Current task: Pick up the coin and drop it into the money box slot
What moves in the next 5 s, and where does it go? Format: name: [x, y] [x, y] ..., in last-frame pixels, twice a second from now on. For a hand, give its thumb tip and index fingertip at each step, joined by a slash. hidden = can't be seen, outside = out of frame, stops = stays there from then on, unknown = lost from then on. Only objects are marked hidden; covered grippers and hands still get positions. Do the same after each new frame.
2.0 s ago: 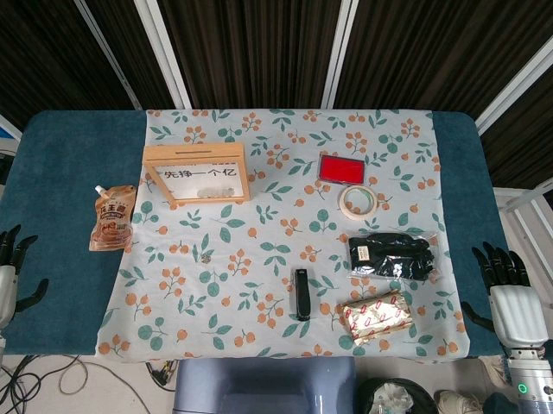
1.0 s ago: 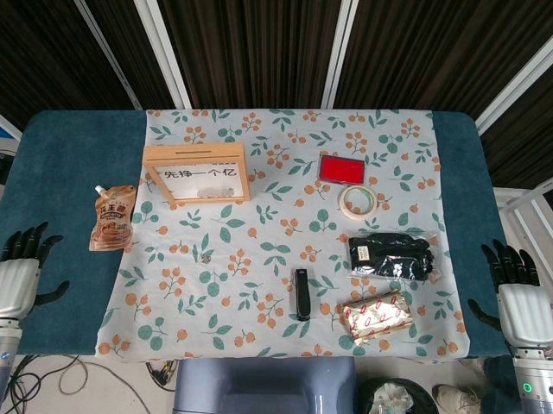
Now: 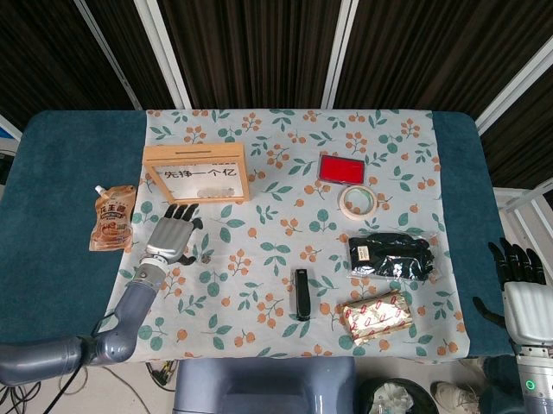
small silver coin: [206, 258] [206, 258] [206, 258] [206, 258] [206, 258] hidden hidden hidden hidden hidden [200, 191]
left robot hand: [194, 258]/[200, 228] [207, 262]/[212, 236] [208, 263]/[214, 238] [206, 261]/[210, 238] [206, 262]/[210, 242] [208, 261]/[210, 249] [209, 261]/[210, 255] [209, 261]/[209, 256] [208, 257]/[208, 252] [207, 246]/[206, 241] [202, 209]/[201, 204]

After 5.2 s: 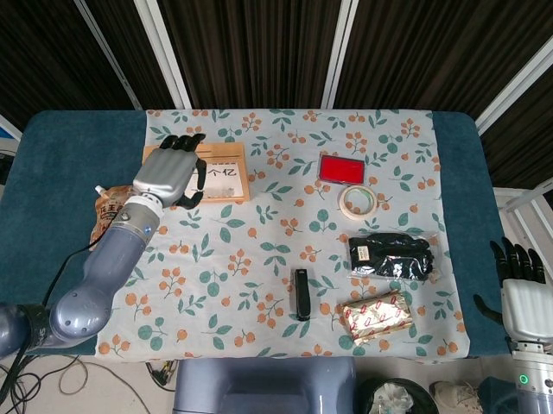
small silver coin: [200, 191] [189, 155] [175, 142] [176, 141] [182, 145] [186, 148] [188, 149] [188, 148] [190, 150] [191, 147] [192, 145]
left robot hand: [200, 194]/[200, 189] [190, 157]/[189, 152] [176, 144]/[175, 140] [177, 142]/[177, 138] [183, 147]/[183, 142] [187, 150]/[187, 145] [188, 152]/[188, 146] [188, 151]/[188, 146] [190, 153]/[191, 148] [191, 150]/[192, 145] [191, 148]/[194, 143]
right robot hand: [475, 296]/[492, 241] [481, 294]/[499, 241] [487, 294]/[504, 241] [495, 293]/[513, 240] [504, 290]/[525, 239] [508, 290]/[530, 237] [511, 289]/[534, 236] [512, 289]/[536, 236] [513, 288]/[537, 235] stops

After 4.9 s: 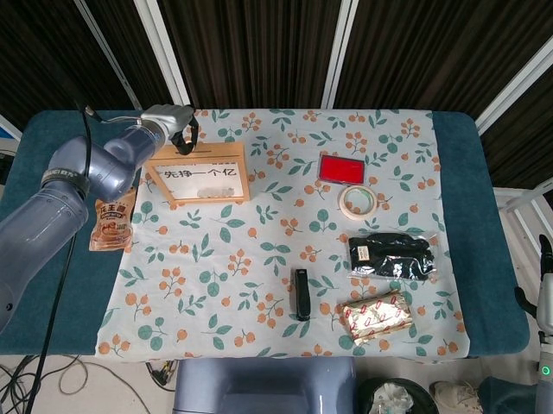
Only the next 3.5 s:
small silver coin: [192, 145] [192, 146] [194, 147] [207, 191] [194, 193] stops
left robot hand: [191, 148]/[194, 142] [191, 148]/[194, 143] [194, 149]/[195, 144] [196, 153]/[198, 147] [198, 142]/[201, 133] [171, 153]/[179, 136] [65, 198]/[68, 164] [67, 252]/[67, 208]
right robot hand: [517, 288]/[541, 235] [518, 287]/[544, 235] [518, 287]/[545, 235] [520, 287]/[547, 234] [519, 287]/[546, 235] [510, 289]/[536, 236] [495, 292]/[518, 238] [492, 293]/[514, 239]

